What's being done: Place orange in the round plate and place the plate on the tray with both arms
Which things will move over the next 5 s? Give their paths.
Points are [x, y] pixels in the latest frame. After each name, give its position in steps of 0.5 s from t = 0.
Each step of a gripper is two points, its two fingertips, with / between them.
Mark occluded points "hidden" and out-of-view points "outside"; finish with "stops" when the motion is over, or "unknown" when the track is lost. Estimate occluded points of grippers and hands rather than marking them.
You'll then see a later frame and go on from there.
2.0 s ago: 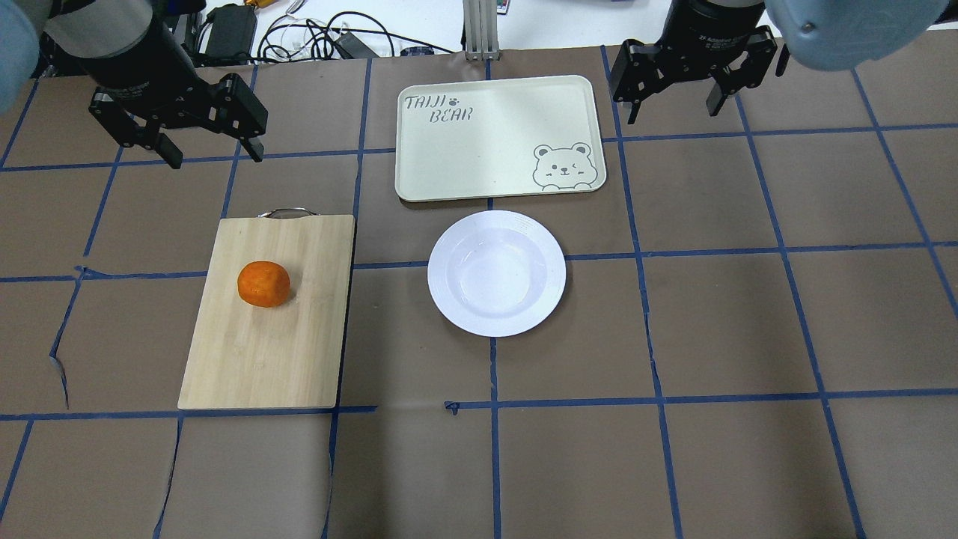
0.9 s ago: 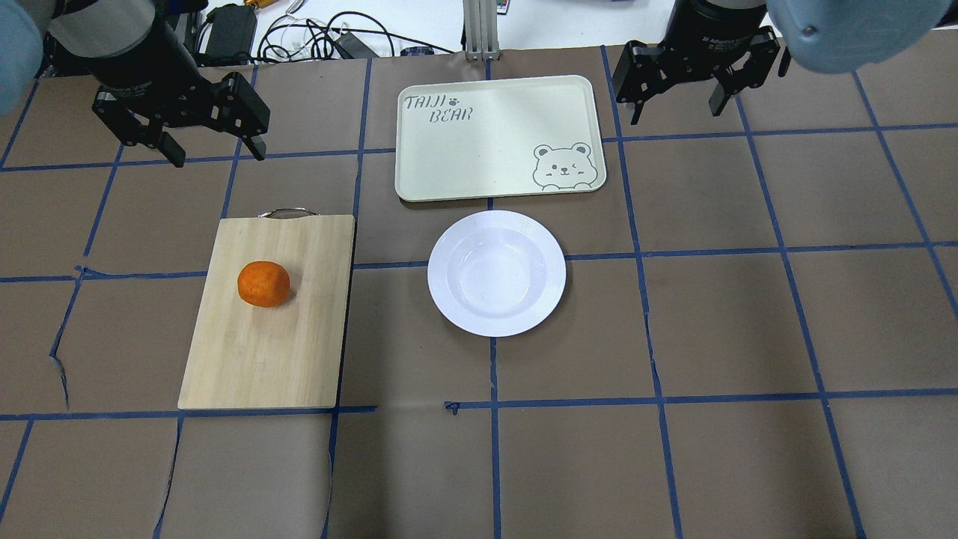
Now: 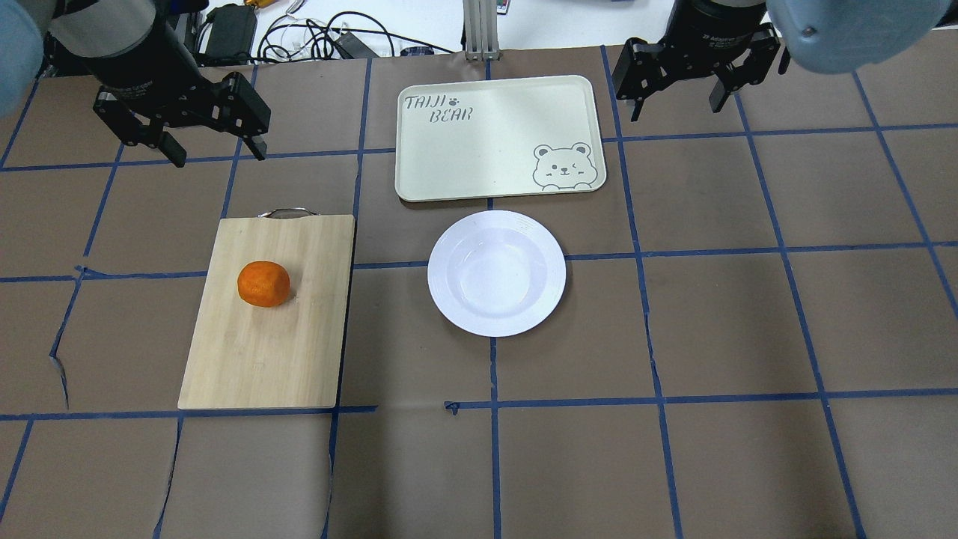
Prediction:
orange: [263, 283] [263, 283] [263, 283] [263, 283] [263, 283] [263, 283] [263, 283] [263, 281] [300, 252] [347, 217] [453, 211]
robot's left gripper: [185, 161]/[259, 154] [186, 161]/[260, 154] [186, 175]/[258, 168] [179, 210]/[247, 206] [209, 244]/[268, 243] [227, 266]/[281, 262] [240, 284]/[291, 280] [247, 283]/[286, 280] [249, 229]/[290, 224] [337, 209]/[377, 196] [446, 220]/[482, 200]

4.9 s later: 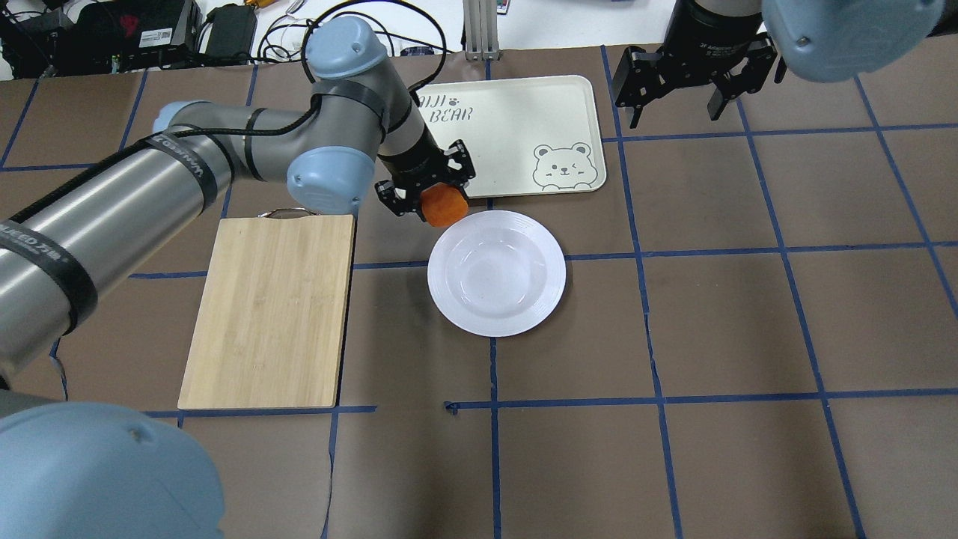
orange: [443, 205] [496, 235] [500, 259] [499, 260] [498, 260] [498, 260] [498, 260] [495, 260] [492, 255] [489, 228] [487, 202]
white round plate: [497, 273] [497, 273] [497, 273] [497, 273] [497, 273] [497, 273] [497, 273] [497, 273] [497, 268] [494, 245] [492, 223]
robot's left gripper: [430, 216]/[466, 196] [483, 245]/[518, 224] [476, 255]/[524, 228] [422, 228]/[473, 207] [298, 181]/[357, 173] [242, 163]/[308, 155] [215, 169]/[284, 159] [201, 171]/[270, 159] [196, 173]/[266, 164] [193, 169]/[263, 160] [186, 166]/[260, 157]
robot's right gripper: [634, 121]/[708, 114] [634, 121]/[708, 114] [632, 127]/[705, 121] [608, 142]/[674, 142] [568, 197]/[622, 205] [543, 234]/[590, 248] [532, 257]/[577, 273] [524, 260]/[567, 278] [518, 268]/[555, 281] [528, 272]/[539, 276] [532, 250]/[536, 252]

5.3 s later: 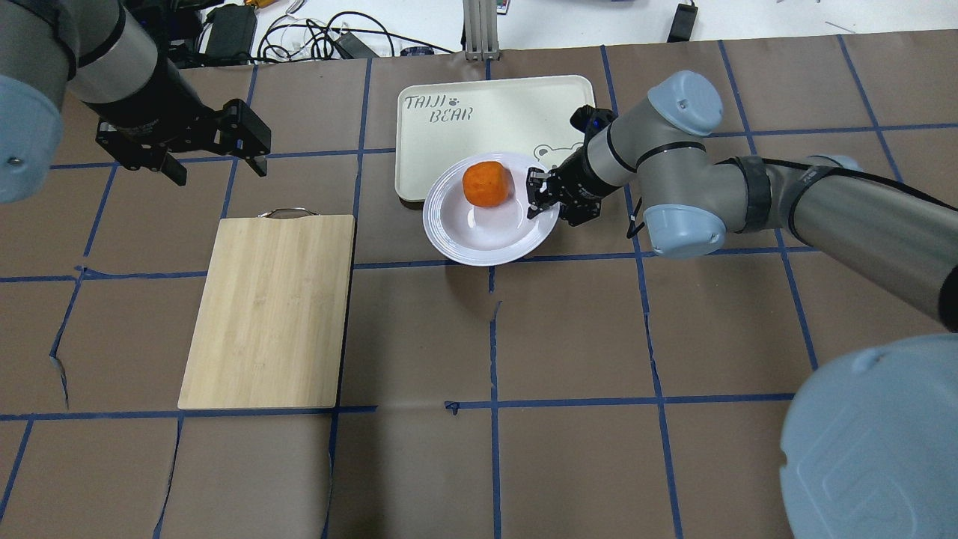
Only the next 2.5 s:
orange: [485, 184] [481, 156] [477, 128] [474, 103] [480, 105] [484, 108]
white round plate: [491, 208] [488, 179] [486, 150] [484, 125] stops
robot's left gripper: [187, 176]/[260, 167] [187, 183]/[261, 177] [186, 184]/[260, 179] stops
robot's right gripper: [531, 215]/[535, 217] [525, 148]/[528, 150] [521, 122]/[523, 124] [519, 121]/[541, 134] [573, 81]/[624, 93] [631, 75]/[703, 74]

